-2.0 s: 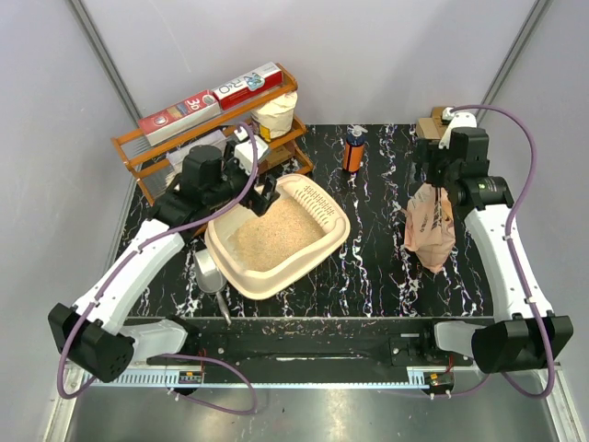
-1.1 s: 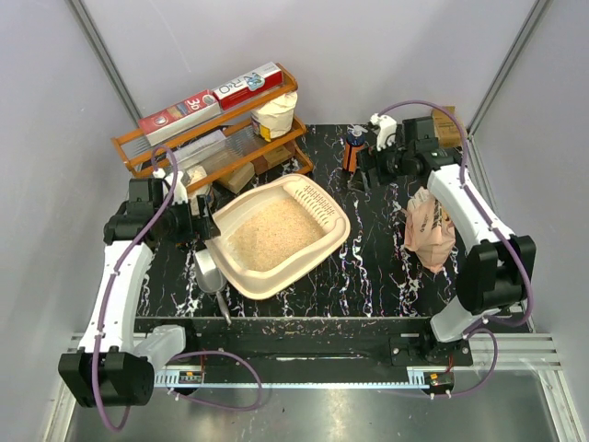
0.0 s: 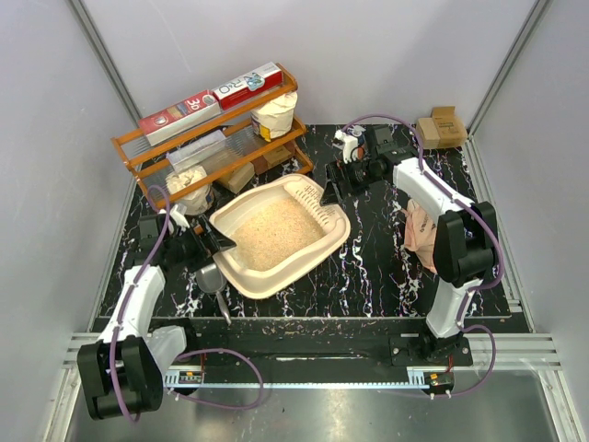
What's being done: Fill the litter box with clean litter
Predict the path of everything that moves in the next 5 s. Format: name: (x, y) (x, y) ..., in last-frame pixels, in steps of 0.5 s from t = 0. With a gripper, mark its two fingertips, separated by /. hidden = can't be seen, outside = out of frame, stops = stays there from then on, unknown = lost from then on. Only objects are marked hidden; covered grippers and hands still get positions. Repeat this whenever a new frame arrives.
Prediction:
beige litter box: (277, 236) (291, 231) (299, 223) (306, 215) stops
black bag clip: hidden hidden hidden hidden hidden hidden hidden hidden (437, 204) (429, 200) (421, 199)
robot's left gripper: (216, 259)/(235, 244) (229, 250)/(247, 237) (238, 231)/(256, 218) (244, 219)/(264, 206) (242, 216)/(263, 205) (235, 216)/(256, 206) (226, 217)/(249, 207) (222, 209)/(245, 201) (233, 196)/(257, 197) (232, 185)/(257, 197) (239, 180)/(264, 195)
robot's right gripper: (322, 204)/(339, 196) (323, 204)/(341, 195) (333, 205)/(354, 194) (338, 198)/(358, 187) (338, 196)/(358, 186) (339, 198)/(359, 187) (338, 197)/(359, 187) (354, 177)/(379, 165) (428, 188)/(460, 183) (436, 221)/(437, 221) (407, 212)/(407, 212)

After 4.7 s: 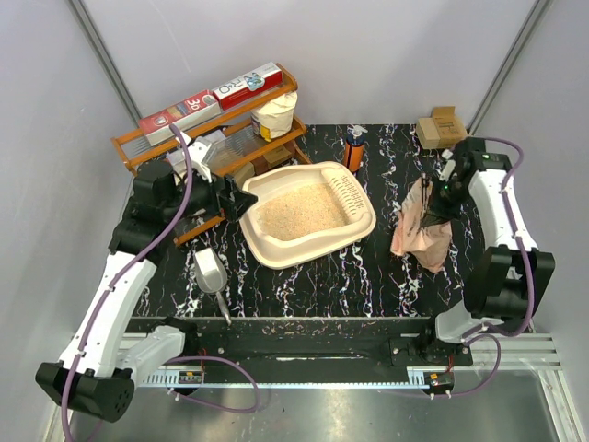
pink cat litter bag: (422, 227) (414, 227) (412, 227) (412, 227) (401, 240) (368, 262) (332, 274) stops
black bag clip: (424, 197) (418, 200) (417, 199) (417, 198) (410, 213) (385, 239) (354, 254) (352, 256) (352, 256) (352, 255) (365, 246)
robot's left gripper: (231, 182)/(257, 196) (265, 177)/(287, 195) (373, 195)/(387, 214) (398, 224)/(406, 231) (398, 234)/(398, 234) (349, 254)/(349, 254) (312, 246)/(314, 259) (278, 193)/(292, 220) (240, 188)/(260, 207) stops
robot's right gripper: (422, 225)/(422, 225) (407, 198)/(416, 212) (446, 182)/(474, 191) (444, 209)/(475, 216) (445, 204)/(475, 212) (434, 192)/(460, 196) (410, 222)/(429, 210) (376, 256)/(380, 229) (364, 260)/(362, 241) (363, 256)/(361, 247) (367, 249)/(367, 244)

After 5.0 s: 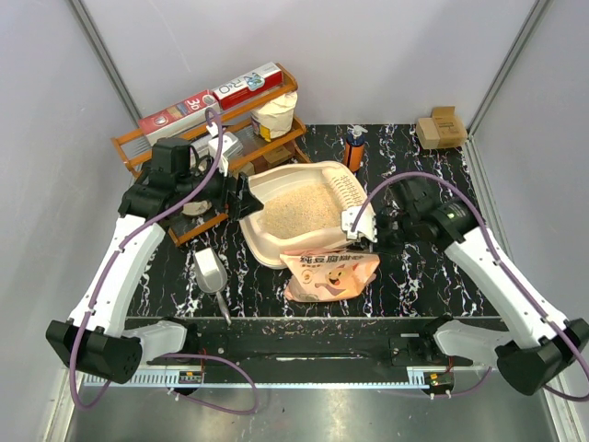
black bag clip: (366, 246) (409, 245) (423, 249) stops
robot's left gripper: (244, 187)/(263, 204) (250, 182)/(268, 197) (254, 183)/(271, 196) (257, 187)/(274, 198) (257, 212)/(273, 221) (257, 215)/(272, 225) (255, 218)/(270, 229) (255, 218)/(270, 229) (267, 239)/(275, 259) (277, 247)/(278, 272) (296, 261)/(296, 262)
robot's right gripper: (369, 248)/(369, 243) (415, 234)/(418, 232) (429, 243)/(432, 242) (418, 245)/(434, 247) (379, 213)/(394, 204) (349, 261)/(361, 247) (347, 271)/(358, 256) (350, 259)/(350, 259) (351, 253)/(355, 245) (350, 253)/(356, 243) (352, 254)/(360, 242)

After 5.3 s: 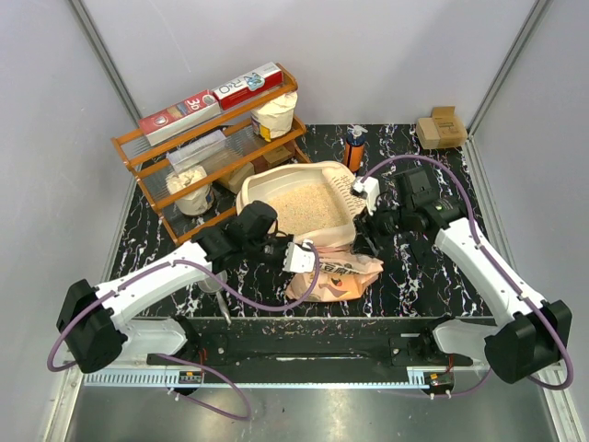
pink cat litter bag: (333, 274) (331, 274) (330, 274) (330, 274) (333, 272) (335, 270) (335, 268) (334, 266) stops
robot's left gripper: (300, 261)/(300, 261) (293, 243)/(291, 266) (287, 249)/(287, 272) (296, 257)/(296, 257) (298, 255)/(298, 255) (302, 250)/(302, 250) (303, 248)/(303, 248) (299, 238)/(297, 249) (272, 195)/(289, 230) (306, 216)/(312, 239) (308, 231)/(308, 231)
robot's right gripper: (351, 251)/(359, 238) (346, 274)/(350, 256) (354, 287)/(356, 270) (357, 284)/(359, 270) (350, 253)/(359, 235) (342, 250)/(348, 229) (332, 248)/(335, 232) (334, 234)/(334, 234) (333, 224)/(333, 224) (325, 218)/(325, 218) (335, 202)/(353, 178)

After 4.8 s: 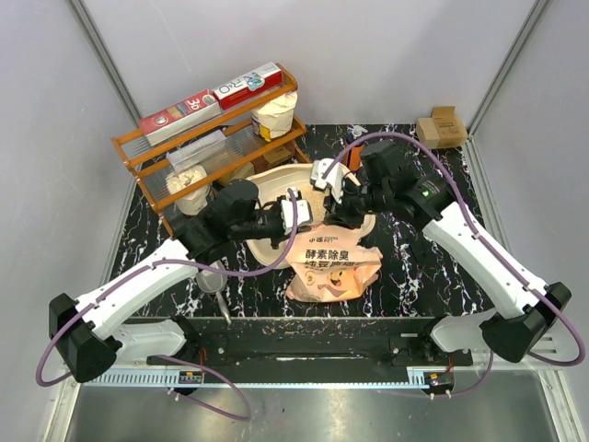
robot's left gripper: (312, 228)/(312, 228) (301, 231)/(301, 231) (300, 230)/(300, 230) (298, 230)/(298, 230) (295, 229)/(295, 229) (294, 228)/(294, 228) (294, 227)/(294, 227) (295, 227)/(295, 227) (295, 226)/(295, 226) (313, 218)/(318, 240) (310, 195)/(318, 229)
robot's right gripper: (325, 220)/(326, 214) (348, 204)/(372, 187) (351, 238)/(373, 223) (351, 240)/(373, 227) (348, 244)/(372, 234) (345, 234)/(369, 223) (345, 243)/(370, 232) (354, 251)/(382, 242) (373, 242)/(389, 240) (373, 239)/(373, 239) (376, 238)/(376, 238)

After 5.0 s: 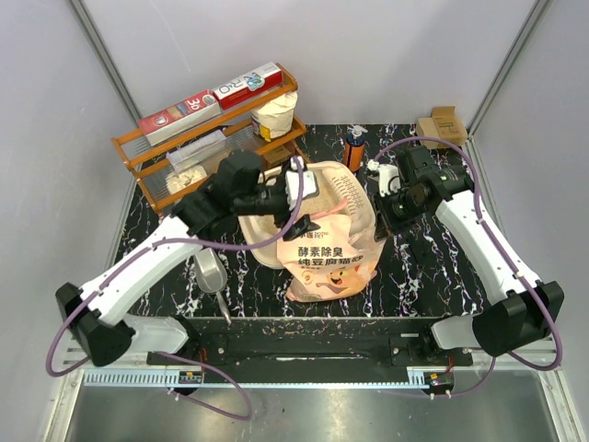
metal scoop: (212, 281) (212, 281) (212, 281) (212, 281) (212, 281) (212, 281) (212, 281) (212, 281) (212, 281) (214, 277) (212, 257)
robot's left gripper: (312, 190)/(320, 226) (316, 222)/(319, 243) (316, 226)/(316, 226) (313, 233)/(313, 233) (314, 230)/(314, 230) (308, 211)/(313, 232) (226, 215)/(242, 247) (195, 266)/(192, 294) (207, 277)/(198, 293) (206, 290)/(206, 292) (211, 273)/(211, 275)
robot's right gripper: (377, 238)/(377, 238) (377, 237)/(377, 237) (382, 235)/(382, 235) (364, 236)/(383, 227) (374, 240)/(400, 236) (376, 218)/(401, 211) (375, 193)/(403, 182) stops

